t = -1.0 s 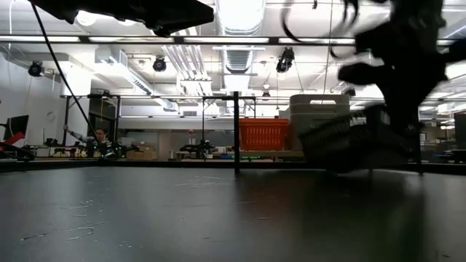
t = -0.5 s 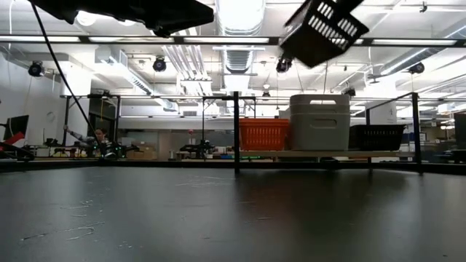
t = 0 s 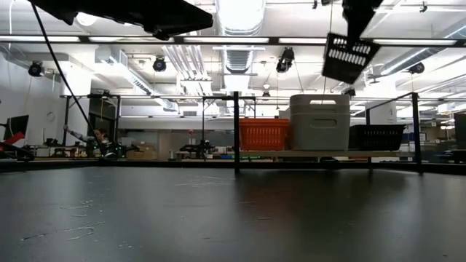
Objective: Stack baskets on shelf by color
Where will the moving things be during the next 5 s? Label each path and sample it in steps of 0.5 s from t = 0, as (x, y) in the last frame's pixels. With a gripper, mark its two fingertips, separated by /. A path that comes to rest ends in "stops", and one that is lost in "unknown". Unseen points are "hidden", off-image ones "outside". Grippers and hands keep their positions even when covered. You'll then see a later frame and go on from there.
black slotted plastic basket: (349, 58) (372, 87) (374, 98) (375, 109) (377, 120) (378, 123) (379, 127) (378, 135) stops
left gripper: (213, 16)/(213, 24) (213, 16)/(213, 24) (213, 16)/(213, 24) (213, 16)/(213, 24) (213, 16)/(213, 24) (213, 16)/(213, 24) (213, 16)/(213, 24) (213, 16)/(213, 24) (213, 16)/(213, 24) (200, 24)/(200, 31) (159, 17)/(162, 25)
right gripper: (349, 49)/(351, 47) (374, 78)/(372, 75) (375, 91)/(374, 88) (377, 104)/(375, 101) (379, 116)/(377, 114) (383, 115)/(381, 113) (388, 113)/(385, 111) (395, 119)/(392, 118) (389, 115)/(386, 114) (364, 82)/(363, 79) (348, 42)/(350, 39)

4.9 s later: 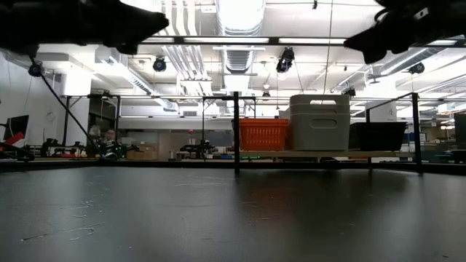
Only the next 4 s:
left gripper: (165, 15)/(168, 23) (136, 26)/(138, 33) (131, 13)/(133, 19) (137, 28)/(139, 34) (145, 70)/(146, 75) (144, 121)/(142, 127) (139, 146)/(137, 152) (138, 159)/(135, 165) (146, 151)/(143, 157)
right gripper: (344, 45)/(346, 41) (363, 31)/(365, 27) (389, 6)/(391, 4) (397, 1)/(399, 0) stops

